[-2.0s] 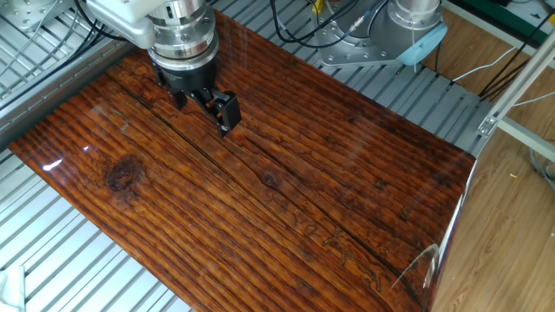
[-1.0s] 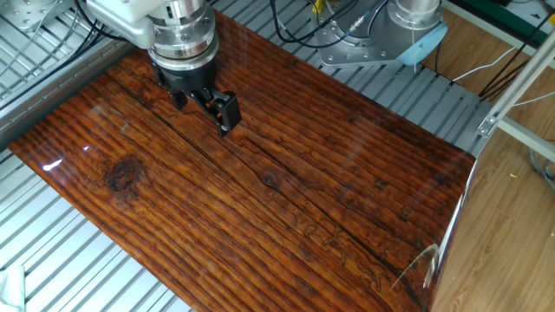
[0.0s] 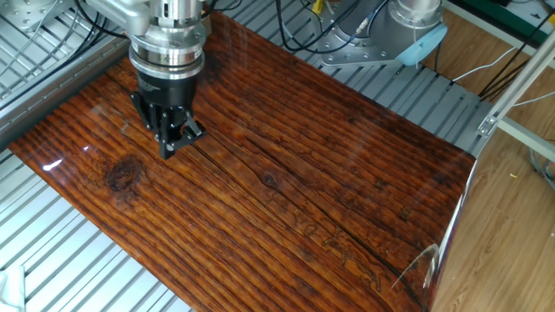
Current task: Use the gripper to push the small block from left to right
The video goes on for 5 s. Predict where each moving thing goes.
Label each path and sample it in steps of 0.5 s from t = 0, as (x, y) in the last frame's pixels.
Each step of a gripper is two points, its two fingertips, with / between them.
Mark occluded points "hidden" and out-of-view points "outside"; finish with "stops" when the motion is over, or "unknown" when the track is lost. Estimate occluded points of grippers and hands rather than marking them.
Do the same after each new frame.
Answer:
gripper: (166, 152)/(165, 151) (175, 141)/(174, 141) (193, 132)/(192, 132) (201, 133)/(200, 133) (209, 132)/(209, 132) (205, 128)/(205, 128) (193, 123)/(192, 123) (199, 128)/(199, 128) (198, 128)/(198, 128) (193, 98)/(193, 98) (192, 75)/(192, 74)

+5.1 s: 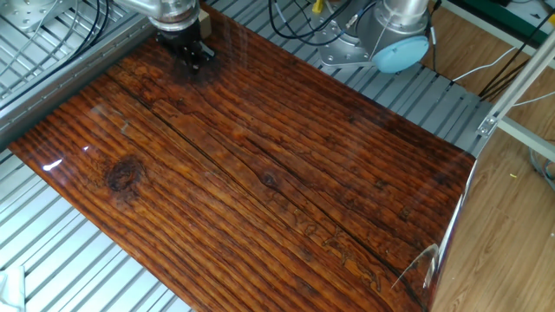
gripper: (194, 71)/(194, 71) (197, 72)/(196, 71) (192, 56)/(192, 56) (183, 35)/(183, 35) (179, 21)/(179, 21) (176, 16)/(175, 16) (175, 15)/(175, 15) (174, 10)/(174, 10) stops

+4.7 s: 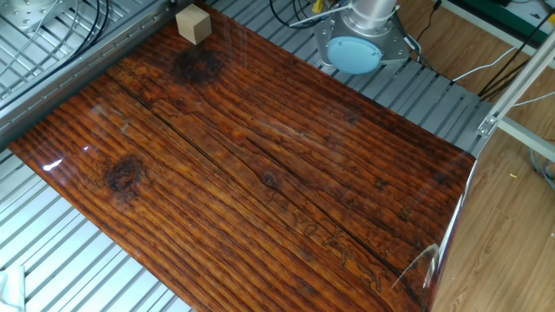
small wooden block: (193, 24) (193, 24) (193, 24) (193, 24) (193, 24) (194, 25) (196, 26) (200, 28) (203, 30) (205, 32) (208, 35)
gripper: (173, 9)/(172, 9) (175, 11)/(175, 11) (179, 12)/(178, 12) (181, 13)/(181, 13) (182, 14)/(181, 14) (183, 17)/(182, 17) (184, 20)/(184, 19) (188, 21)/(187, 21) (191, 22)/(191, 22) (194, 25)/(193, 25) (196, 28)/(196, 28)

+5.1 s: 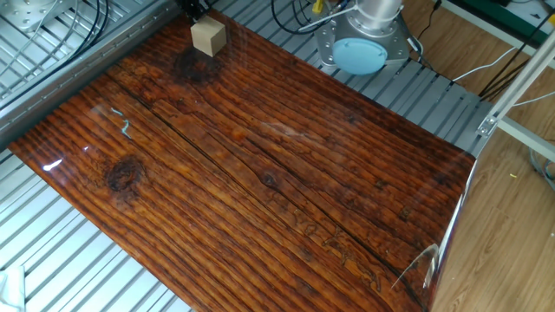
small wooden block: (209, 36) (213, 38) (216, 41) (220, 43) (224, 46) (227, 49) (230, 50) (232, 51) (235, 54) (240, 57) (245, 61)
gripper: (196, 29)/(196, 28) (200, 31)/(199, 31) (204, 33)/(203, 32) (207, 35)/(207, 34) (210, 37)/(210, 37) (213, 41)/(212, 41) (218, 41)/(218, 40) (222, 39)/(221, 39) (223, 43)/(223, 43) (227, 45)/(227, 45) (232, 48)/(231, 48)

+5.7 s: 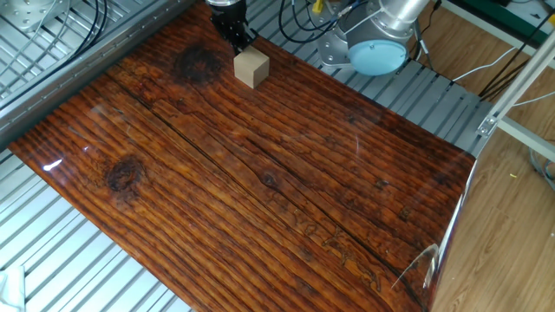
small wooden block: (251, 67) (255, 70) (259, 75) (263, 79) (266, 82) (271, 86) (272, 88) stops
gripper: (241, 56)/(240, 55) (245, 60)/(244, 59) (248, 63)/(247, 63) (252, 67)/(251, 67) (255, 70)/(255, 70) (259, 73)/(259, 73) (262, 76)/(262, 76) (259, 76)/(259, 76) (251, 70)/(251, 70) (247, 74)/(247, 74) (249, 81)/(249, 80)

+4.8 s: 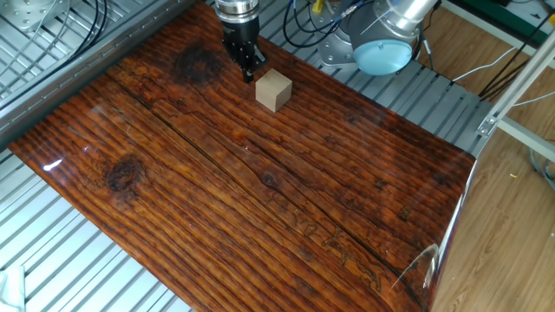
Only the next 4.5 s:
small wooden block: (273, 90) (273, 90) (273, 90) (273, 90) (273, 90) (273, 90) (277, 93) (282, 97) (289, 102) (295, 107)
gripper: (249, 80)/(249, 79) (250, 81)/(249, 80) (246, 80)/(246, 80) (243, 76)/(242, 75) (249, 73)/(249, 73) (257, 79)/(257, 79) (265, 83)/(265, 83) (271, 89)/(271, 88) (278, 92)/(277, 92) (285, 96)/(285, 96)

